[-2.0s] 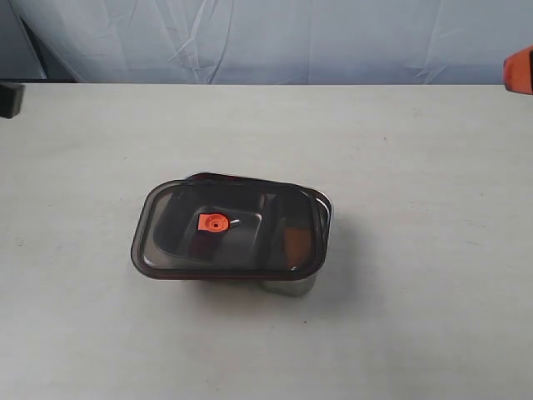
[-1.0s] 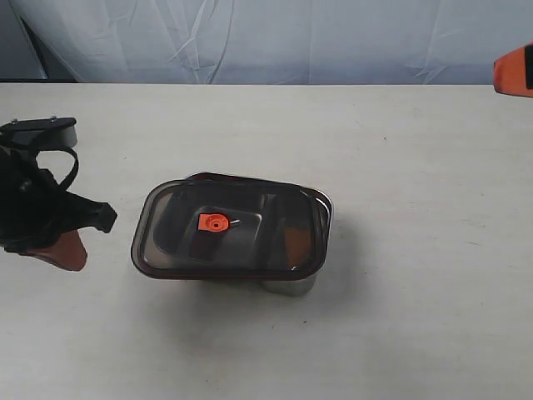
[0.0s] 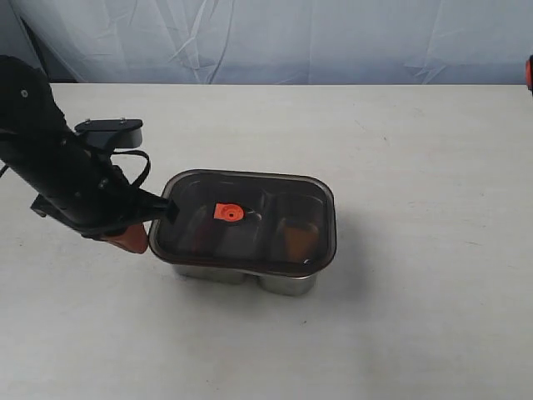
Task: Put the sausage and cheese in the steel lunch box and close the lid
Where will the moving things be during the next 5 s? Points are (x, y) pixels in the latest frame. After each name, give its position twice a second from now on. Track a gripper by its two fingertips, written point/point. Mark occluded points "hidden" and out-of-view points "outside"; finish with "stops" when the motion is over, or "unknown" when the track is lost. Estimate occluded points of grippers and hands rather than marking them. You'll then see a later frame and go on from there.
robot's left gripper: (145, 247)/(145, 247) (133, 246)/(134, 246) (135, 236)/(135, 236) (141, 221)/(142, 221) (139, 223)/(139, 223) (135, 224)/(136, 224) (139, 211)/(140, 211) (148, 208)/(149, 208) (152, 221)/(152, 221) (156, 219)/(156, 219) (158, 219)/(158, 219)
robot's right gripper: (531, 75)/(531, 74) (531, 75)/(531, 75) (417, 173)/(417, 173) (368, 224)/(368, 224) (351, 229)/(351, 229) (334, 244)/(334, 244) (337, 251)/(337, 251) stops

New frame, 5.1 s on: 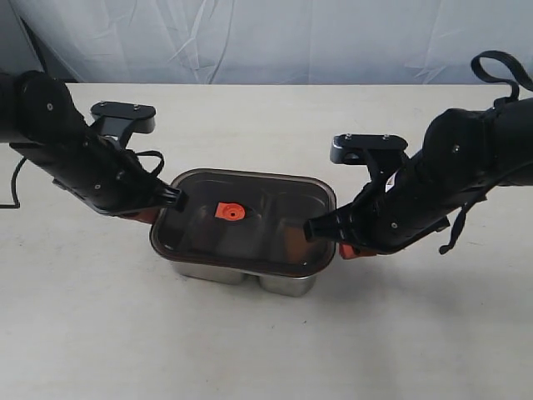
robot's left gripper: (155, 218)/(155, 218) (133, 181)/(133, 181) (142, 190)/(143, 190) (178, 206)/(178, 206) (185, 231)/(185, 232) (178, 221)/(179, 222) (141, 215)/(142, 215) (111, 238)/(112, 238) (106, 177)/(107, 177) outside outside
robot's right gripper: (342, 253)/(342, 253) (370, 206)/(370, 206) (347, 211)/(347, 211) (312, 189)/(312, 189) (293, 213)/(293, 213) (296, 198)/(296, 198) (335, 217)/(335, 217) (366, 269)/(366, 269) (376, 232)/(376, 232) (455, 134)/(455, 134) (437, 184)/(437, 184)

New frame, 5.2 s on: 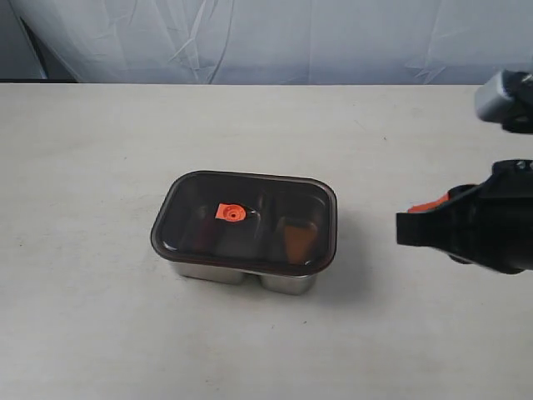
robot's left gripper: outside (36, 251)/(36, 251) (31, 264)/(31, 264) (34, 269)/(35, 269) (34, 269)/(35, 269) (35, 268)/(35, 268) (35, 266)/(36, 266) (36, 264)/(36, 264) (61, 268)/(62, 268) stops
robot's right gripper: (412, 221)/(412, 221) (372, 257)/(372, 257) (361, 242)/(361, 242) (342, 262)/(342, 262) (338, 256)/(338, 256) (339, 257)/(339, 257) (339, 257)/(339, 257) (340, 262)/(340, 262) (373, 298)/(373, 298) (496, 156)/(496, 156) outside

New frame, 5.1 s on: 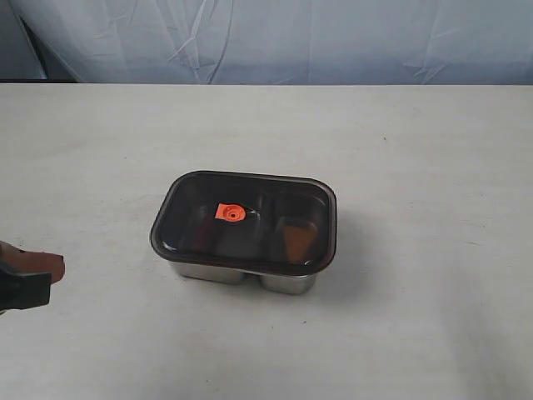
robot's left gripper: (61, 267)/(62, 267) (61, 267)/(61, 267) (61, 267)/(61, 267) (58, 266)/(59, 266) outside outside outside outside stops

